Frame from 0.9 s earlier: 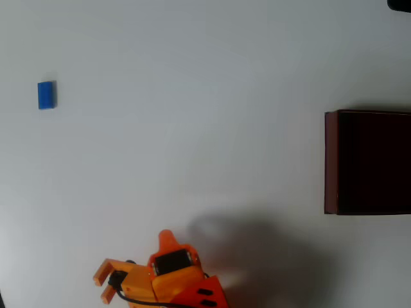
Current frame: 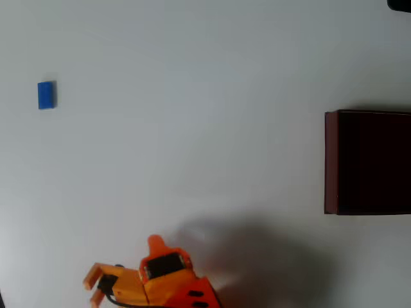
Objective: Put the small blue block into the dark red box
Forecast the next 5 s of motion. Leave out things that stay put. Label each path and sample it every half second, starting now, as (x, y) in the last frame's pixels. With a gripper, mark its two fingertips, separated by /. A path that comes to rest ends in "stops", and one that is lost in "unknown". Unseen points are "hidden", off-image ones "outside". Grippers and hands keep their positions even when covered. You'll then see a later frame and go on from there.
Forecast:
gripper: (157, 240)/(157, 240) (166, 234)/(169, 230) (153, 233)/(165, 230) (114, 216)/(135, 213) (74, 177)/(100, 176) (40, 150)/(66, 150) (16, 126)/(42, 125) (30, 118)/(55, 116) (29, 112)/(54, 109) (26, 107)/(50, 103) (32, 101)/(57, 97)

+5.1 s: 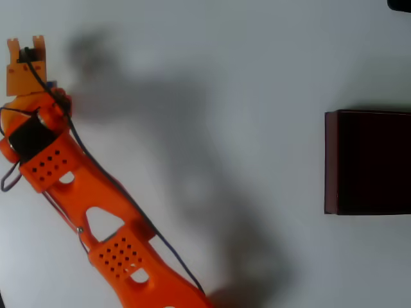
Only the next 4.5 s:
gripper: (36, 102)/(60, 99) (35, 103)/(59, 100) (33, 103)/(56, 100) (30, 101)/(40, 100) (37, 108)/(43, 107) (79, 91)/(86, 87) (204, 130)/(212, 127) (325, 215)/(334, 216) (355, 189)/(362, 188) (356, 178)/(372, 174)

